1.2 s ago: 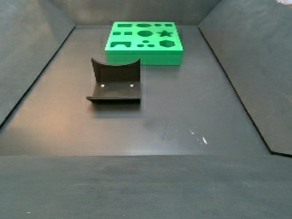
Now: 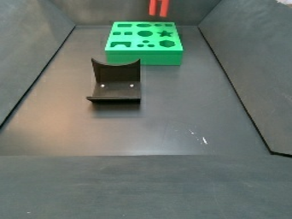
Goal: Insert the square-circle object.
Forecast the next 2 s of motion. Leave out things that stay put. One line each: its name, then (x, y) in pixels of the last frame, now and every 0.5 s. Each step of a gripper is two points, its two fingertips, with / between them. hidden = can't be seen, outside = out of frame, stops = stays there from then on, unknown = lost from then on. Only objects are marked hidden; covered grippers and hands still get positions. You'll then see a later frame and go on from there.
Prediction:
red two-pronged square-circle peg: (159, 1) (164, 6) (167, 10) (166, 16) (165, 19)
robot gripper: outside (154, 1)/(176, 3) (157, 5)/(178, 7) (156, 13)/(176, 14) (155, 17)/(175, 18)

